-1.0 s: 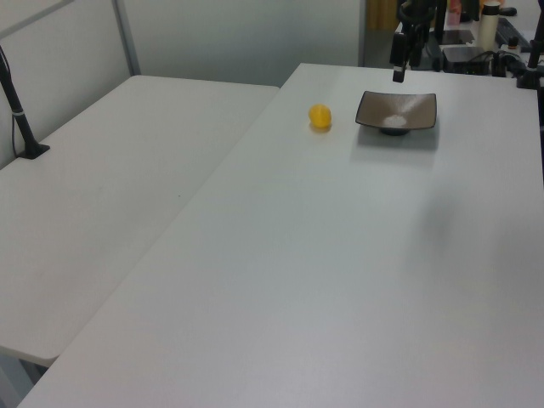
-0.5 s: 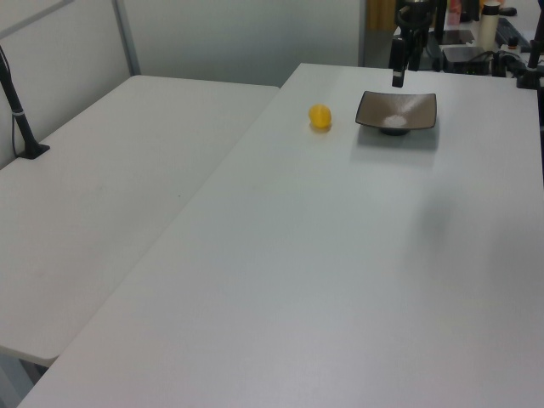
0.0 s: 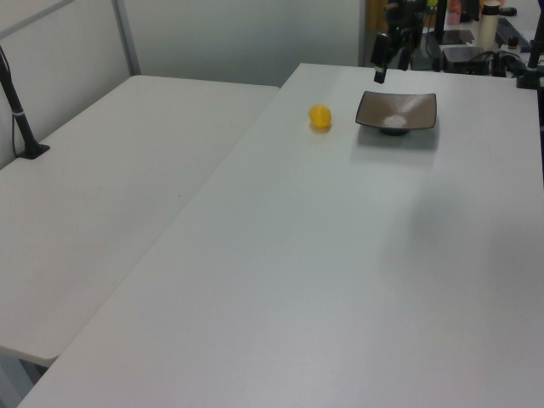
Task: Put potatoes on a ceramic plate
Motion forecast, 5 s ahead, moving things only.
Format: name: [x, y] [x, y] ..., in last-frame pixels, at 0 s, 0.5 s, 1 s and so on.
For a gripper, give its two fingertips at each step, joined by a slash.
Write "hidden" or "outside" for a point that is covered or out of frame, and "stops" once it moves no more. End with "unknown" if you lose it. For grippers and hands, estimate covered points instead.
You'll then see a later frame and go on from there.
yellow potato: [320, 116] [320, 116] [320, 116] [320, 116] [320, 116] [320, 116] [320, 116] [319, 116] [315, 116] [313, 115] [316, 103]
gripper: [400, 71]/[378, 83] [383, 74]/[354, 78] [368, 63]/[335, 57] [356, 71]/[325, 60] [347, 93]/[318, 81] [336, 109]/[309, 97] [333, 112]/[306, 101] [329, 119]/[303, 107] [326, 121]/[303, 109] [322, 120]/[305, 111] [324, 108]/[307, 99]

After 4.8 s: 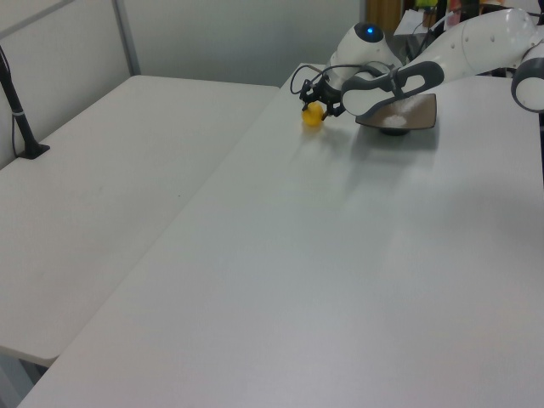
yellow potato: [313, 115] [321, 81] [330, 75] [362, 74] [390, 91] [411, 106] [400, 113] stops
gripper: [323, 118]/[305, 109] [330, 86]/[314, 76] [341, 81]/[323, 72] [378, 73]/[358, 68] [389, 88]/[367, 86] [394, 87]/[364, 85] [398, 87]/[367, 88] [417, 68]/[394, 75] [411, 63]/[394, 74] [408, 59]/[395, 72] [413, 61]/[403, 74]

